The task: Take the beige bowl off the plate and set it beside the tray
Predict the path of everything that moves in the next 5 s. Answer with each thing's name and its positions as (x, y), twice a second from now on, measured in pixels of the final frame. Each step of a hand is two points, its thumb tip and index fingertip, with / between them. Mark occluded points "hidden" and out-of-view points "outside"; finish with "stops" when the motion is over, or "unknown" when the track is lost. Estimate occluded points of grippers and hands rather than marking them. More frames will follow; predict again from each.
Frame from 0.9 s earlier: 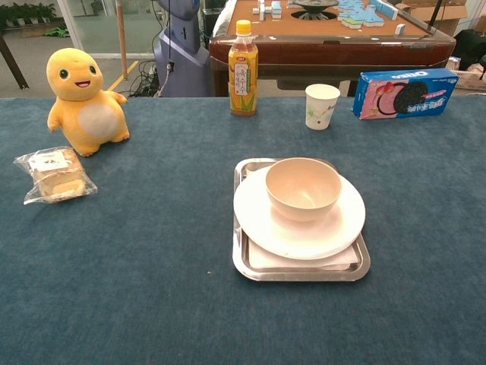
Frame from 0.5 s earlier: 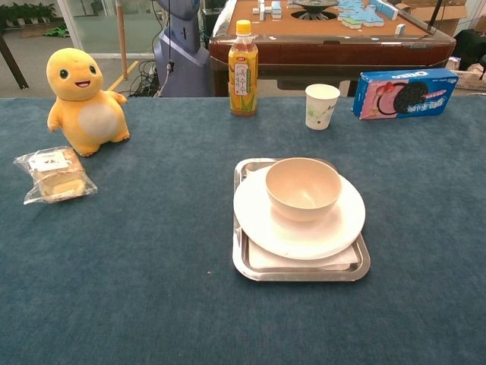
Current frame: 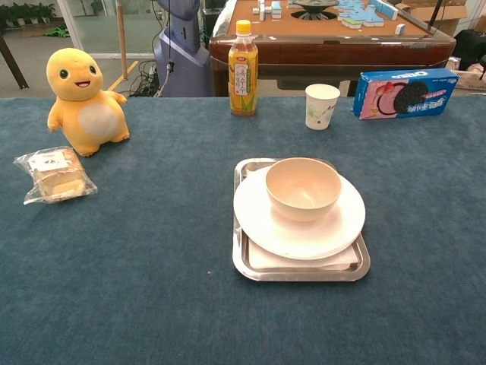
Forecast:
beige bowl: (304, 189) (304, 189) (304, 189) (304, 189) (304, 189) (304, 189) (303, 189) (327, 182) (338, 168) (381, 161) (413, 182)
five-fingered robot hand: outside (468, 156)/(453, 111) (409, 176)/(394, 137) (379, 194)/(366, 159) (357, 205)/(346, 173) (337, 211)/(329, 185) (327, 211)/(326, 196) (324, 209)/(328, 199) (330, 196)/(337, 186) (371, 189)/(381, 180) (402, 209)/(413, 200)

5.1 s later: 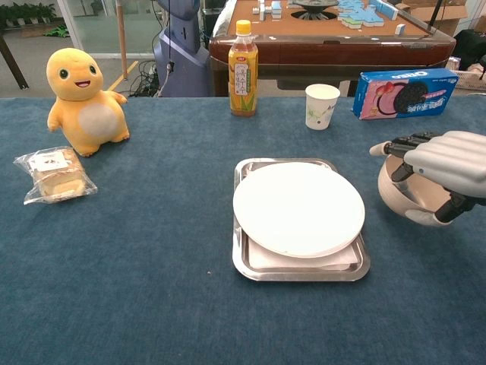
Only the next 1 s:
five-fingered robot hand: (407, 214)/(418, 205) (420, 231)/(384, 180) outside

